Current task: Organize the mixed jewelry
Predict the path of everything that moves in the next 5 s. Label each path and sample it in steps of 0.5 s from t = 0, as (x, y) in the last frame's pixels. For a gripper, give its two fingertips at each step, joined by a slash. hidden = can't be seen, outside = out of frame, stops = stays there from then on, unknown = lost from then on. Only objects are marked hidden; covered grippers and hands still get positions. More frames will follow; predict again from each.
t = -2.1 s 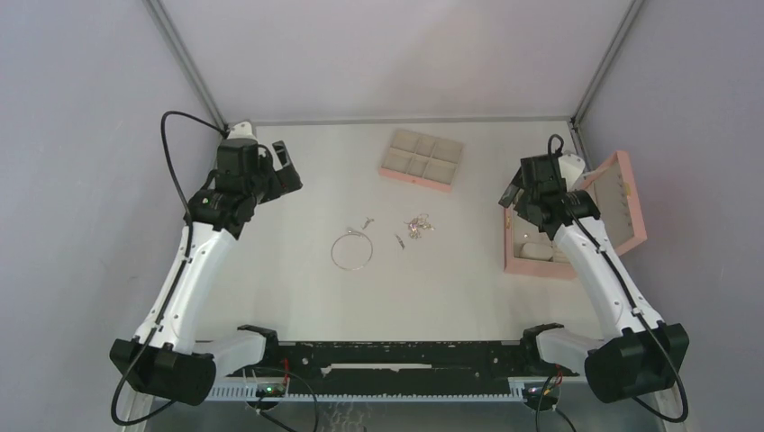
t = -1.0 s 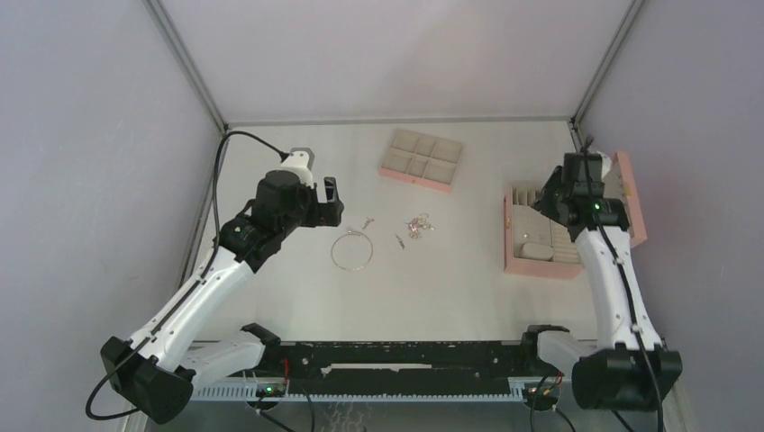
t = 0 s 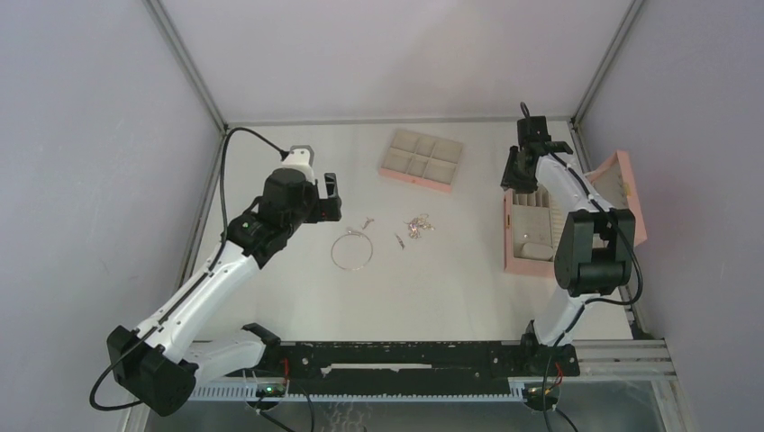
pink jewelry box with open lid: (568, 223) (568, 223) (555, 211) (540, 202) stops
robot's left gripper: (304, 200)/(339, 200) (304, 201)/(339, 202) (302, 202)/(337, 202) (300, 204)/(335, 204) (300, 207)/(335, 207) (302, 202)/(337, 202) (315, 192)/(349, 193) (351, 140)/(379, 140) (368, 147)/(391, 148) (376, 160)/(393, 160) (377, 168)/(386, 167)
robot's right gripper: (508, 188)/(517, 191) (504, 195)/(512, 196) (494, 194)/(494, 194) (469, 209)/(469, 209) (470, 212)/(473, 210) (479, 194)/(500, 187) (557, 233)/(572, 251) (545, 242)/(557, 261) (540, 246)/(553, 264) (537, 242)/(549, 260) (536, 239)/(547, 256)

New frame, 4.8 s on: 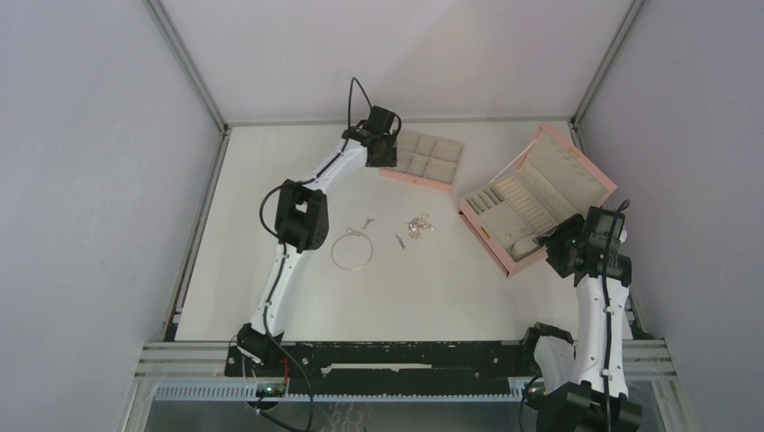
pink jewelry box with open lid: (536, 199) (536, 199) (536, 199) (536, 199) (535, 199) (527, 196) (496, 191) (505, 186) stops
pink six-compartment tray: (421, 160) (406, 166) (370, 178) (361, 181) stops
robot's left gripper: (380, 165)/(392, 165) (370, 177)/(373, 177) (317, 195)/(320, 195) (304, 199)/(321, 195) (301, 188)/(319, 183) (301, 190)/(319, 185) (301, 189)/(319, 183) (299, 192)/(318, 186) (303, 186)/(331, 182) (391, 204)/(415, 210) (404, 218)/(423, 222)
robot's right gripper: (536, 240)/(548, 258) (537, 239)/(548, 256) (545, 244)/(557, 264) (542, 246)/(550, 258) (540, 249)/(546, 258) (531, 246)/(532, 247) (522, 234)/(522, 235) (533, 225)/(542, 232) (508, 194)/(527, 202) (528, 198)/(548, 210) (540, 205)/(559, 218)

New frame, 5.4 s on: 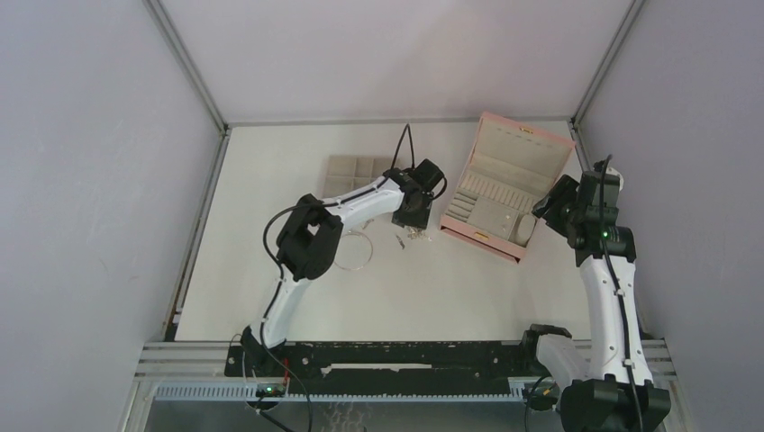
silver chain: (415, 228) (413, 230) (379, 172) (346, 155) (338, 161) (336, 171) (338, 187) (340, 191) (341, 195) hidden hidden
robot's left gripper: (405, 226)/(419, 229) (411, 226)/(411, 226) (380, 163)/(380, 163) (340, 140)/(340, 140) (338, 158)/(338, 158) (337, 161)/(337, 161) (337, 183)/(338, 183) (317, 183)/(338, 180) (311, 197)/(335, 193) (373, 220)/(390, 222) (391, 234)/(403, 233)
robot's right gripper: (537, 207)/(556, 220) (537, 207)/(556, 220) (537, 206)/(556, 220) (535, 206)/(553, 219) (535, 207)/(554, 220) (535, 209)/(554, 222) (536, 208)/(555, 221) (488, 215)/(509, 220) (407, 232)/(424, 230) (431, 211)/(448, 212) (478, 210)/(496, 214)

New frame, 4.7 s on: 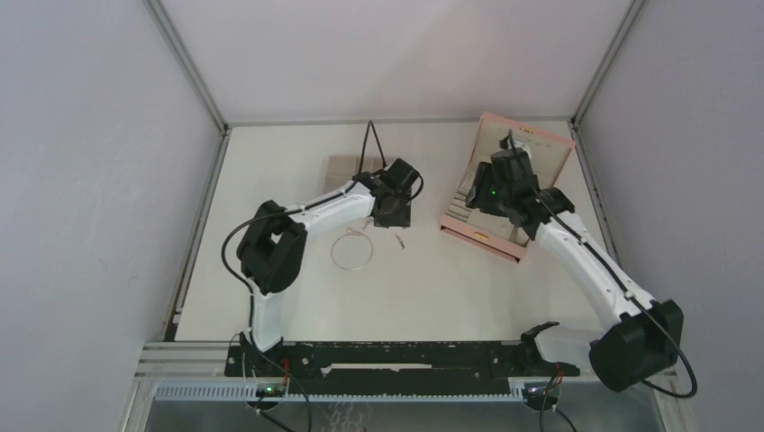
small dangling earring: (400, 241) (400, 241) (400, 241) (400, 241) (402, 242) (406, 224) (411, 205) (414, 198) stops
robot's left gripper: (389, 225)/(404, 225) (392, 236)/(400, 235) (395, 231)/(398, 231) (394, 233)/(395, 233) (399, 232)/(399, 232) (405, 177)/(405, 177) (415, 188)/(415, 188) (415, 185)/(415, 185) stops
robot's right gripper: (467, 199)/(485, 203) (478, 212)/(496, 217) (476, 213)/(494, 218) (476, 213)/(494, 218) (475, 213)/(492, 218) (462, 205)/(474, 205) (436, 201)/(439, 194) (421, 201)/(422, 192) (415, 196)/(415, 189) (417, 192)/(416, 183) (414, 187)/(413, 183)

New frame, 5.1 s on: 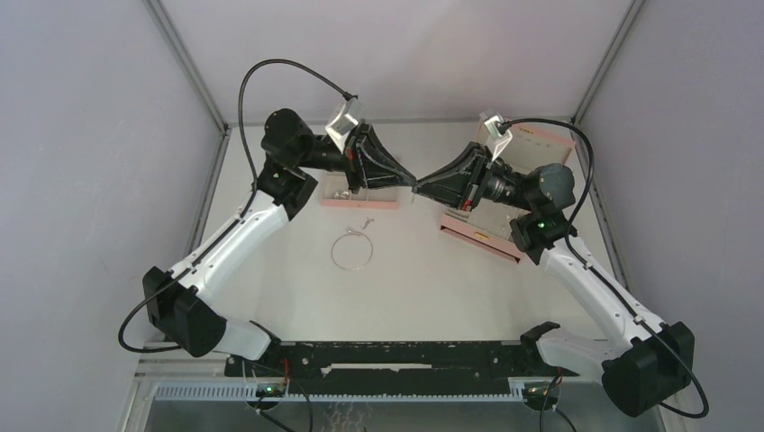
small dangling earring: (413, 195) (412, 195) (427, 195) (462, 191) (488, 207) (495, 213) (497, 216) (500, 218) (498, 218) (501, 217) (504, 223)
robot's left gripper: (416, 180)/(416, 180) (416, 180)/(415, 180) (417, 161)/(411, 184) (395, 149)/(398, 169) (380, 161)/(390, 178) (375, 170)/(386, 185) (371, 174)/(383, 190) (371, 181)/(381, 197) stops
robot's right gripper: (413, 185)/(413, 184) (413, 186)/(413, 186) (420, 190)/(420, 190) (467, 177)/(467, 177) (492, 203)/(492, 203) (496, 204)/(496, 204) (499, 210)/(499, 210) (502, 211)/(502, 211) (498, 213)/(498, 213) (501, 208)/(501, 208) (503, 216)/(503, 216)

